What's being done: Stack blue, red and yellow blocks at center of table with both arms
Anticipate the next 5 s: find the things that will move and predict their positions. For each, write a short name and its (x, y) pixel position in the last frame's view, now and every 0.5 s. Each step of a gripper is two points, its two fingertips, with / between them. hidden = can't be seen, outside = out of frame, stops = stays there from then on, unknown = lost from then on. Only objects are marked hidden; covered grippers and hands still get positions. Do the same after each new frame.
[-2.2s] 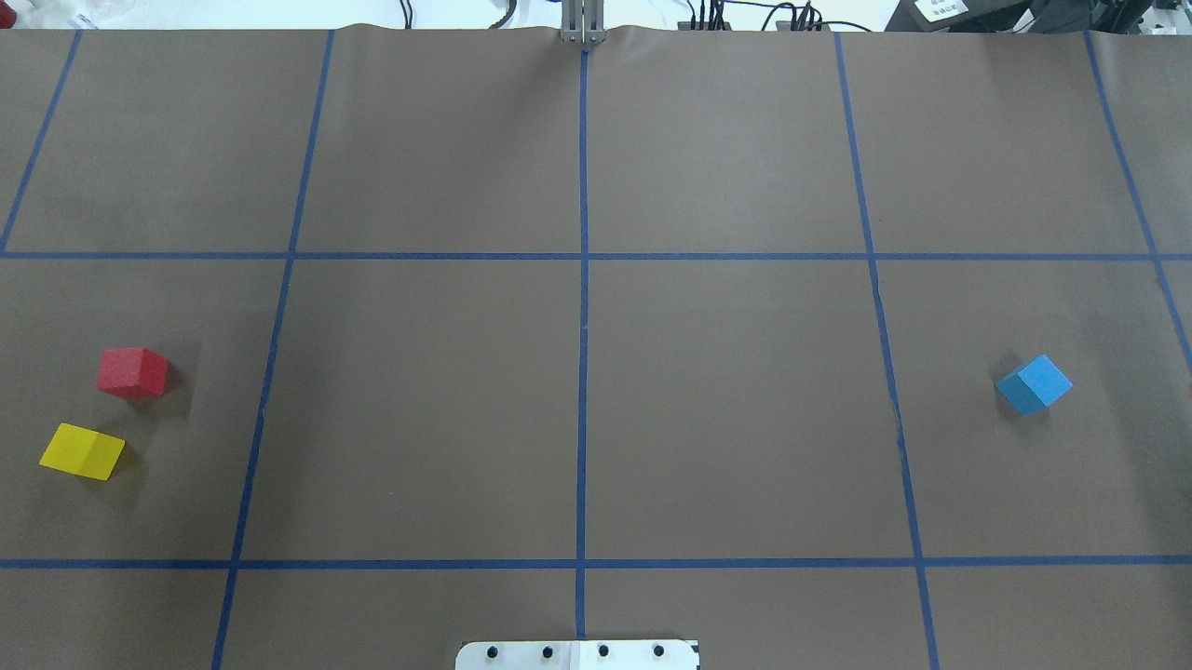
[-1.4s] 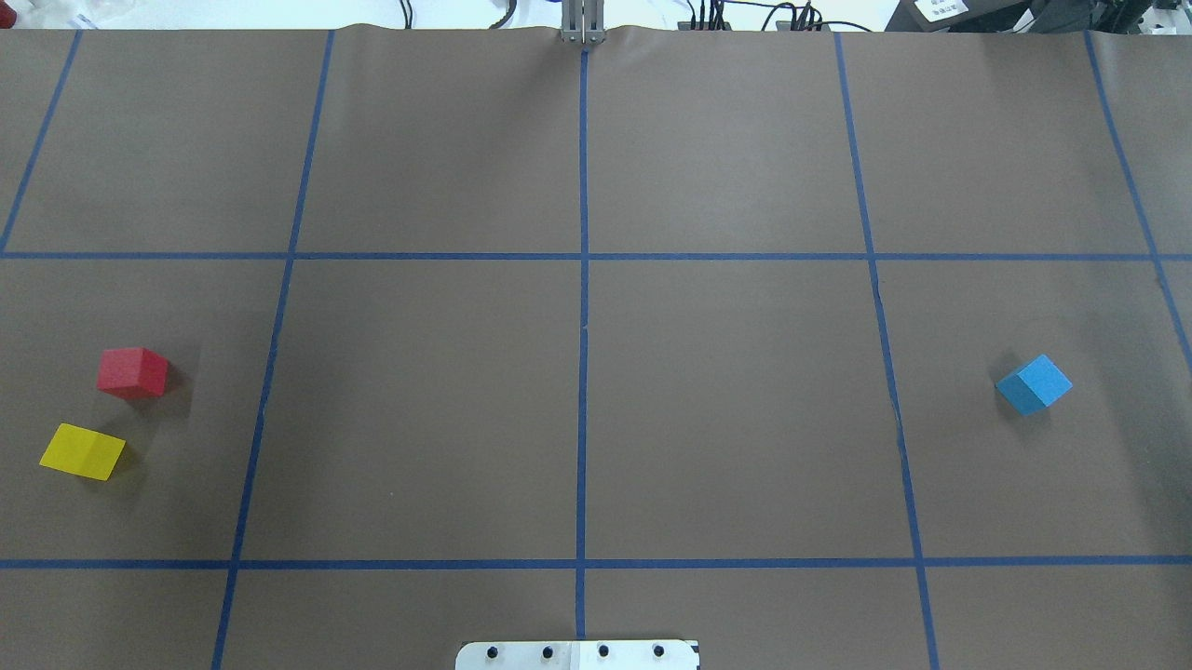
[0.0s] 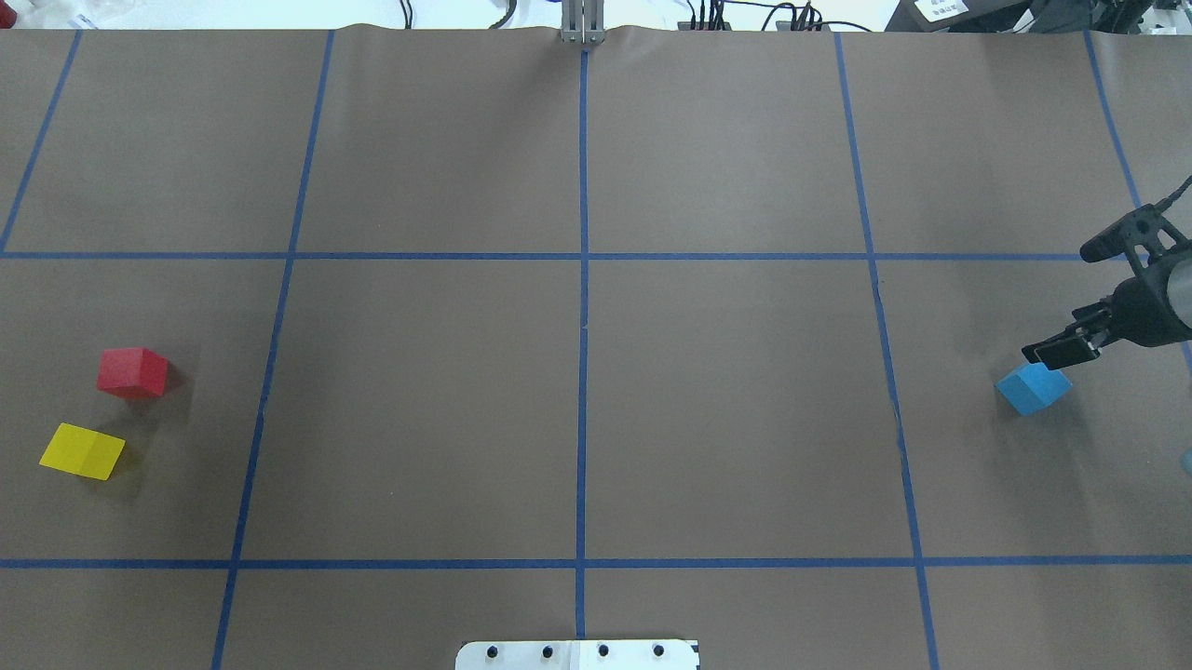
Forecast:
blue block: (1034, 385) (1030, 386) (1018, 386) (949, 326) (778, 279) (609, 294) (580, 323) (574, 341) stops
robot's left gripper: outside outside outside outside outside outside outside outside outside outside (10, 278)/(76, 284)
robot's right gripper: (1016, 361)/(1060, 328) (1003, 396)/(1045, 364) (999, 410)/(1025, 390) (933, 343)/(960, 328) (752, 284)/(790, 276) (580, 303)/(620, 300) (542, 346)/(580, 345) (541, 343)/(595, 342) (596, 238)/(668, 236) (786, 148)/(854, 136) (985, 143)/(1039, 117)

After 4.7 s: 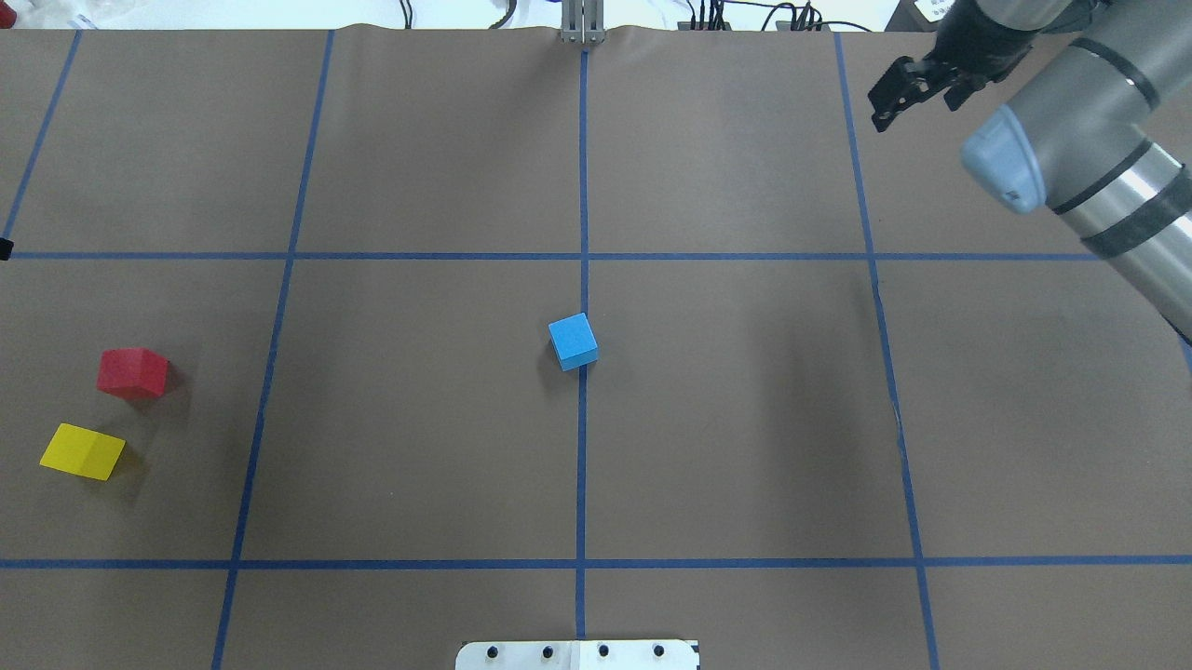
red block: (132, 372) (132, 372) (132, 372) (135, 371) (145, 366) (273, 294) (481, 300) (586, 309) (579, 315) (574, 319) (571, 321)
robot's left gripper: outside/(12, 253) (45, 301)/(111, 306) (89, 342)/(156, 349) (107, 363)/(166, 371) (133, 361)/(172, 367) (260, 290)/(303, 294) (475, 299)/(520, 296) (563, 311)/(605, 306) (551, 317)/(592, 310) stops
robot's right gripper: (874, 136)/(938, 117) (1063, 155)/(1112, 127) (1129, 177)/(1175, 147) (1131, 178)/(1178, 148) (1136, 187)/(1183, 158) (1180, 207)/outside outside stops

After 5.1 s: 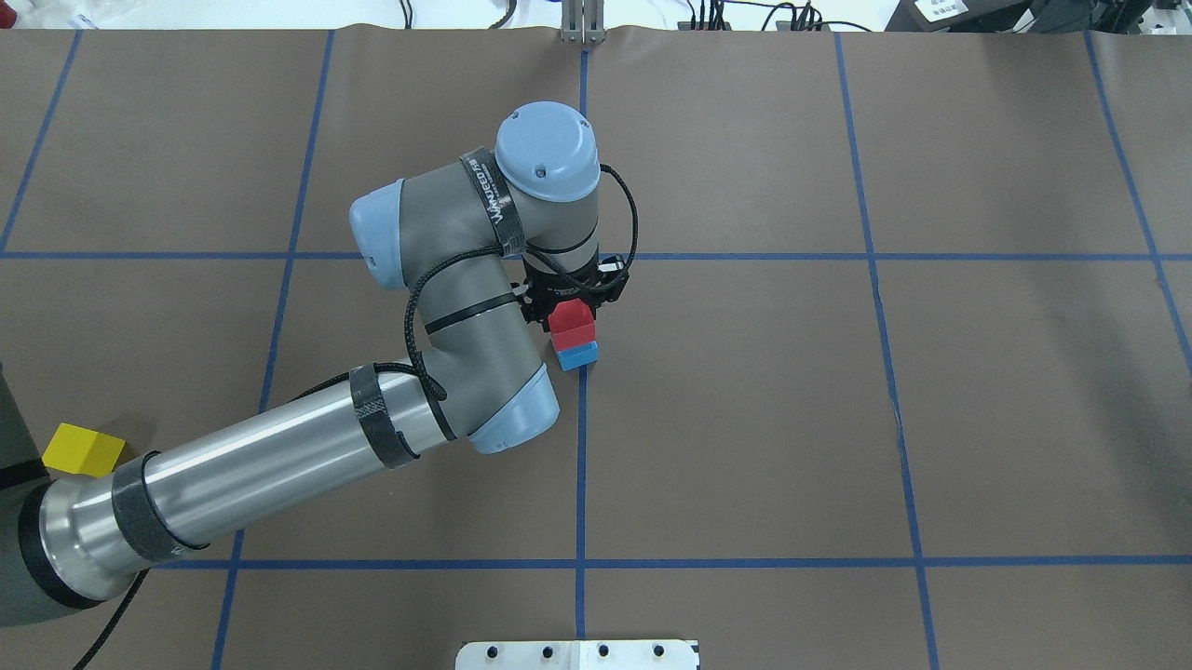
yellow block: (82, 450) (82, 450) (82, 450) (82, 450) (82, 450) (82, 450) (82, 450) (82, 450) (80, 449) (129, 431) (269, 327)
robot's left gripper: (549, 324)/(589, 314) (544, 326)/(593, 313) (515, 308)/(589, 296) (302, 269)/(382, 286) (41, 293)/(110, 327) outside/(31, 387) (18, 406)/(86, 420) (39, 431)/(105, 450) (58, 441)/(99, 455) (103, 431)/(139, 443) (248, 322)/(293, 325)

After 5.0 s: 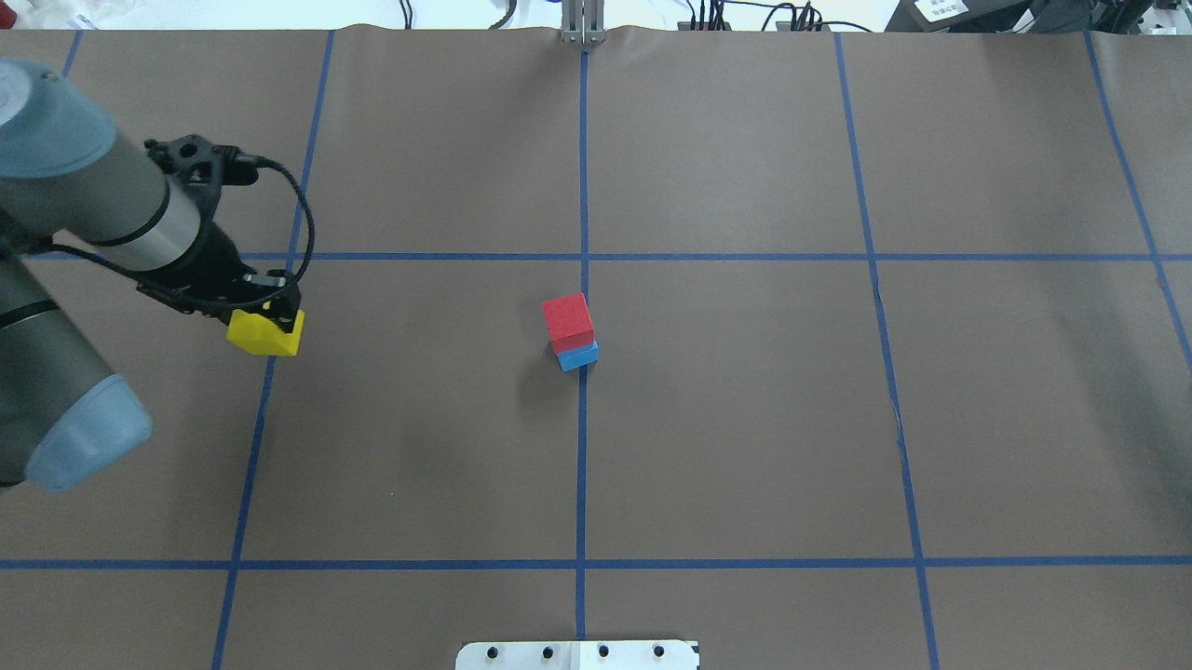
yellow block: (265, 328) (434, 296) (546, 285) (564, 290) (565, 295) stops
robot's left gripper: (244, 324)/(289, 327) (431, 294)/(477, 287) (530, 284)/(574, 276) (543, 292)/(586, 284) (542, 296)/(585, 289) (544, 297)/(588, 290) (532, 298)/(603, 286) (464, 287)/(547, 279) (193, 211)/(280, 225) outside outside

